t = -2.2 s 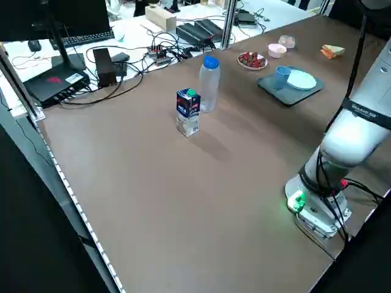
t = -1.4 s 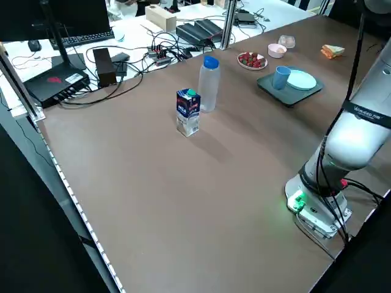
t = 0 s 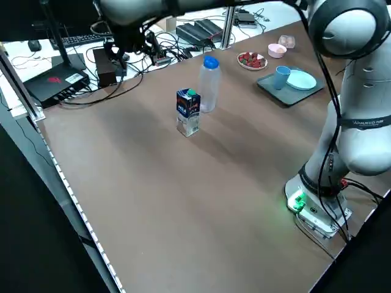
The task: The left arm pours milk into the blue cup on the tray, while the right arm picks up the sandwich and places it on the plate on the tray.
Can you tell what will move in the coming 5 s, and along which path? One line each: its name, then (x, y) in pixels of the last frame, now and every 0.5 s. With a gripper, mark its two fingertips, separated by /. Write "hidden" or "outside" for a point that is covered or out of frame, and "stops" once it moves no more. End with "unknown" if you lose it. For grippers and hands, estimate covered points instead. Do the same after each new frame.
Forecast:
left gripper: (123, 66)/(156, 57) (142, 70)/(165, 75) (157, 79)/(174, 94) (167, 98)/(183, 113) (175, 104)/(190, 120) (179, 103)/(194, 119) (181, 105)/(196, 120) (184, 106)/(199, 119) (187, 108)/(202, 119) (189, 109)/(204, 119) (191, 108)/(206, 117)
right gripper: outside outside (324, 47)/(327, 53) (312, 43)/(315, 50) (302, 53)/(304, 60) (296, 66)/(299, 73) (295, 69)/(299, 78) outside outside outside outside

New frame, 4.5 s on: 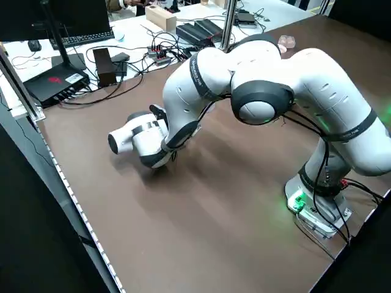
blue and white milk carton: hidden hidden hidden hidden hidden hidden hidden hidden hidden (257, 24) (261, 32)
left gripper: (189, 109)/(205, 119) (191, 108)/(206, 117) (192, 106)/(206, 115) (195, 105)/(210, 114) (198, 100)/(212, 109) (200, 90)/(215, 99) (203, 80)/(218, 89) (219, 59)/(232, 68) (235, 38)/(247, 48) (251, 19)/(262, 30) (256, 29)/(265, 39)

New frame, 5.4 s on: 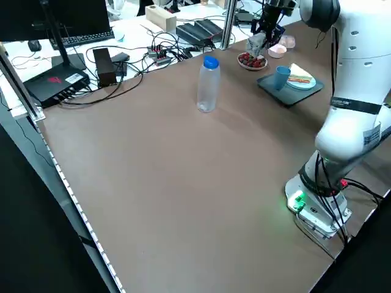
blue and white milk carton: (265, 38) (270, 47) (276, 53) (278, 57) (277, 59) (273, 52) (269, 39) (264, 26) (246, 22) (224, 19) (207, 47)
left gripper: (260, 37)/(268, 47) (266, 46)/(273, 57) (273, 52)/(279, 63) (276, 56)/(282, 66) (274, 58)/(280, 69) (271, 51)/(277, 61) (265, 37)/(272, 48) (260, 23)/(268, 34) (239, 18)/(248, 30) (214, 16)/(225, 28) (197, 43)/(209, 55)

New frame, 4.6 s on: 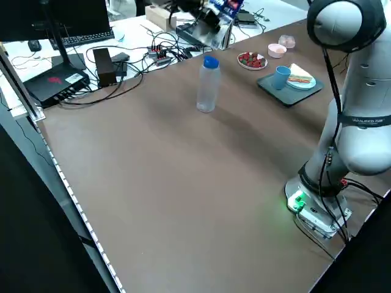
blue and white milk carton: (219, 18) (204, 54) (190, 87) (189, 102) (188, 116) stops
left gripper: (209, 16)/(220, 28) (194, 50)/(207, 62) (181, 81)/(195, 93) (181, 96)/(194, 108) (181, 110)/(194, 124) (176, 111)/(190, 128) (170, 112)/(186, 132) (151, 85)/(168, 103) (159, 62)/(179, 72) (174, 40)/(197, 41) (189, 26)/(213, 25)

